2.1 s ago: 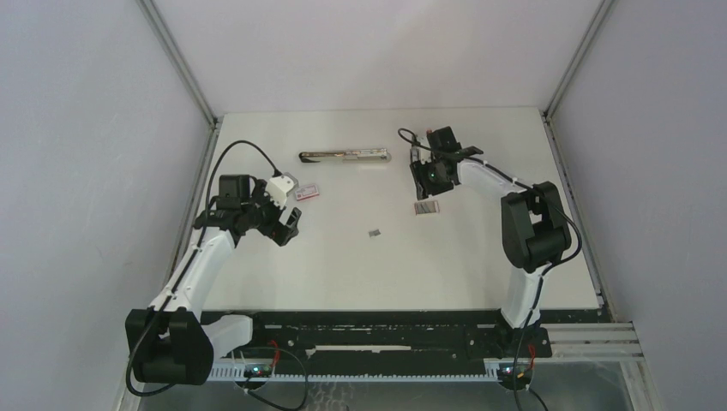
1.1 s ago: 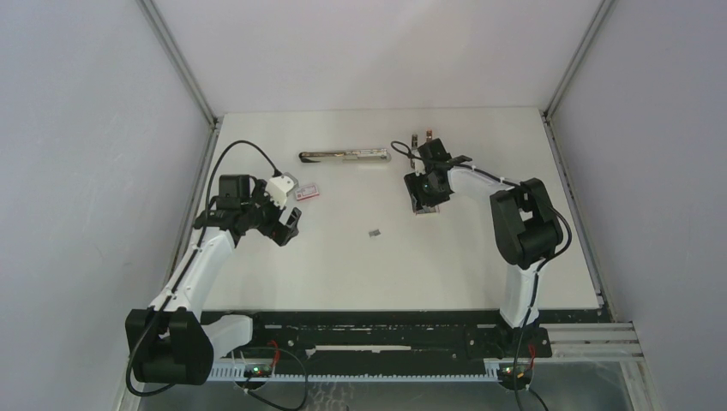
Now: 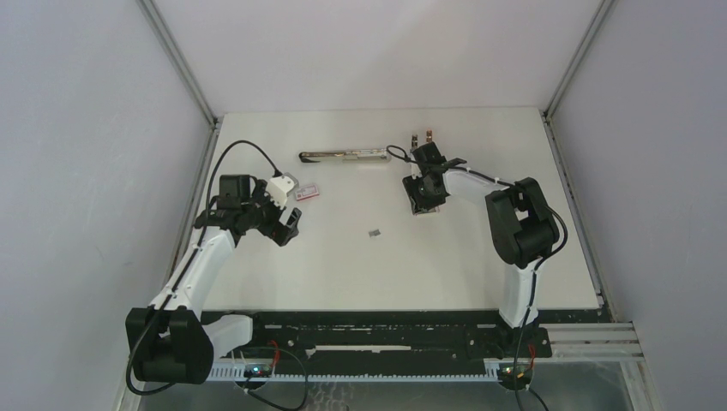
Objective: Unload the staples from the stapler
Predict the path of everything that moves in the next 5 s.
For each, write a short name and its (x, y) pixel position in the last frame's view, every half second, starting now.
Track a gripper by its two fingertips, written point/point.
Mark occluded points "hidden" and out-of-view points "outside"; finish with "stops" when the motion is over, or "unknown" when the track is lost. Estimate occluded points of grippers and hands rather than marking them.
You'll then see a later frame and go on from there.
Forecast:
robot's right gripper: (414, 212)/(426, 208) (416, 212)/(426, 209) (415, 212)/(426, 207) (407, 208)/(417, 203) (378, 205)/(384, 193) (375, 224)/(376, 212) (373, 230)/(374, 218) (375, 232)/(375, 222) (375, 230)/(375, 223) (375, 232)/(375, 225) (376, 231)/(376, 230)

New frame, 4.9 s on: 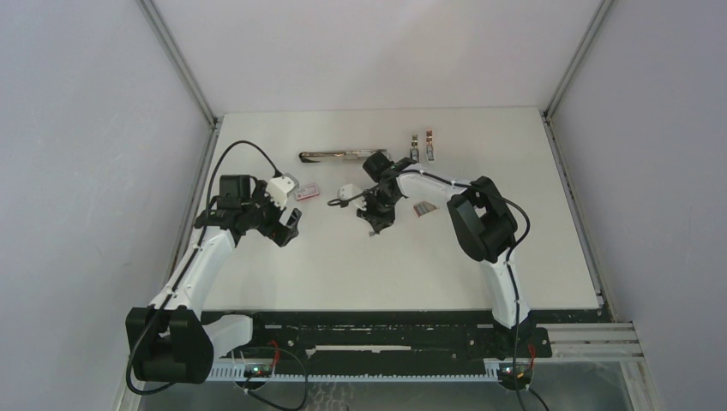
small staple strip: (377, 233) (377, 231) (408, 199) (429, 198) (431, 201) (431, 202) (431, 204) (431, 205) (431, 205) hidden hidden
robot's right gripper: (376, 231)/(375, 230) (377, 228)/(377, 227) (402, 197)/(402, 196) (429, 196)/(430, 196) (430, 199)/(431, 198) (430, 200)/(430, 199) (429, 204)/(429, 203) (427, 205)/(429, 204) (425, 193)/(430, 189) (379, 216)/(387, 209) (368, 236)/(376, 230)

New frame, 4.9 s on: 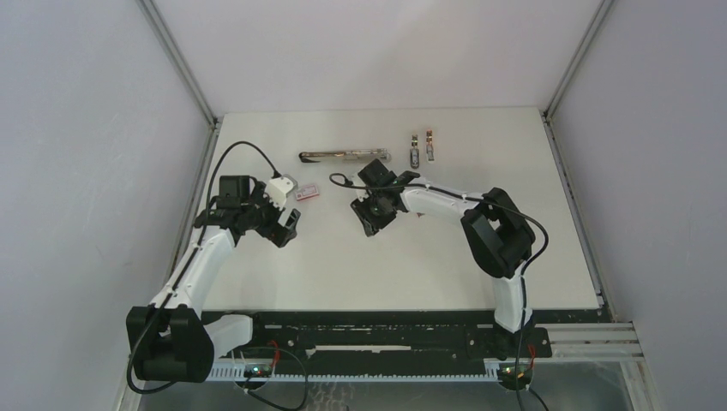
robot's right gripper: (369, 233)/(376, 227) (367, 238)/(375, 232) (368, 236)/(376, 231) (370, 235)/(376, 231) (370, 235)/(376, 230) (369, 232)/(374, 228) (369, 234)/(374, 229) (369, 234)/(373, 230) (370, 234)/(372, 231) (373, 224)/(376, 221) (401, 202)/(404, 200)

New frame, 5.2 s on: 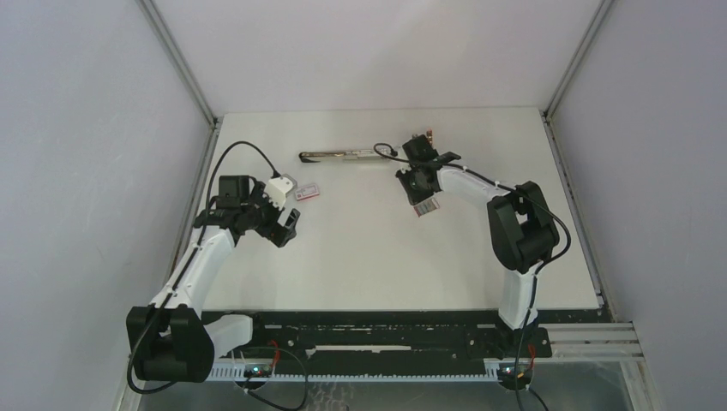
robot's left gripper: (272, 215)/(294, 233) (272, 215)/(294, 233) (272, 215)/(294, 233) (272, 215)/(294, 233) (272, 215)/(295, 233) (272, 215)/(294, 233) (272, 215)/(294, 233) (270, 215)/(293, 233) (272, 184)/(292, 203) (282, 175)/(299, 192) (294, 171)/(309, 187)
robot's right gripper: (411, 202)/(415, 201) (421, 203)/(425, 202) (420, 204)/(423, 202) (419, 206)/(423, 204) (421, 207)/(425, 205) (420, 208)/(425, 205) (417, 199)/(428, 194) (420, 178)/(450, 163) (440, 174)/(472, 163) stops

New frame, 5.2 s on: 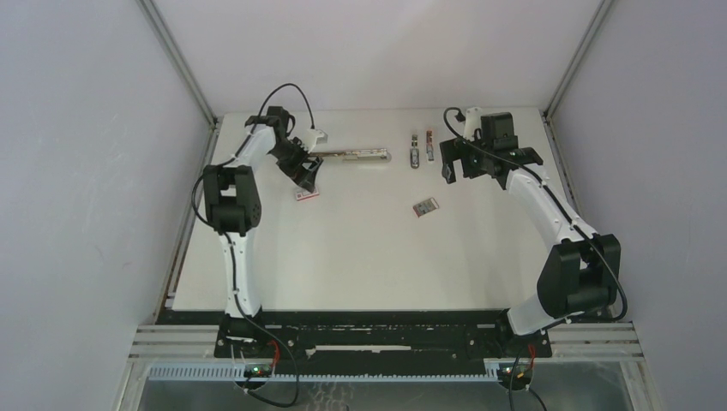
red and white box sleeve: (307, 192) (307, 193) (310, 200) (314, 207) (319, 212) (322, 221) (327, 226) (348, 230) (363, 232) stops
robot's left gripper: (298, 177)/(313, 190) (304, 186)/(318, 198) (310, 195)/(324, 207) (317, 203)/(332, 218) (323, 205)/(334, 217) (322, 215)/(332, 227) (323, 220)/(329, 228) (352, 224)/(357, 234) (376, 222)/(382, 235) (361, 203)/(370, 225) (351, 218)/(361, 239)
robot's right gripper: (445, 173)/(475, 163) (444, 173)/(475, 163) (444, 173)/(475, 163) (443, 177)/(473, 167) (442, 178)/(471, 168) (438, 189)/(465, 182) (437, 192)/(464, 185) (438, 196)/(460, 191) (437, 196)/(450, 194) (433, 203)/(441, 201) (430, 205)/(432, 204)

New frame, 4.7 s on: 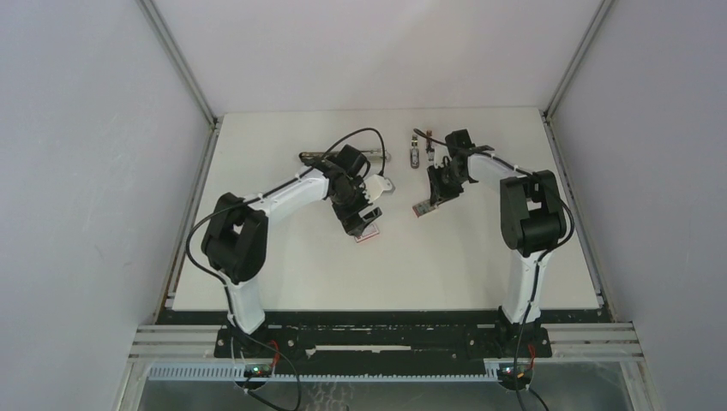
open staple box tray: (425, 207) (419, 208) (406, 212) (396, 216) (394, 217) (392, 219) (390, 221) stops
small staple strip: (429, 205) (424, 207) (410, 210) (401, 214) (399, 215) (397, 217) (394, 219) stops
small staple strip: (424, 207) (418, 209) (405, 212) (395, 216) (393, 217) (391, 219) (389, 221) stops
robot's left gripper: (349, 213)/(360, 235) (353, 218)/(363, 239) (356, 222)/(366, 245) (357, 225)/(368, 245) (354, 228)/(367, 247) (357, 225)/(368, 240) (361, 228)/(370, 240) stops
robot's right gripper: (431, 204)/(436, 203) (429, 205)/(430, 205) (416, 209)/(417, 209) (406, 213)/(407, 213) (405, 213)/(406, 213) (404, 214)/(404, 214) (400, 216)/(400, 216) stops

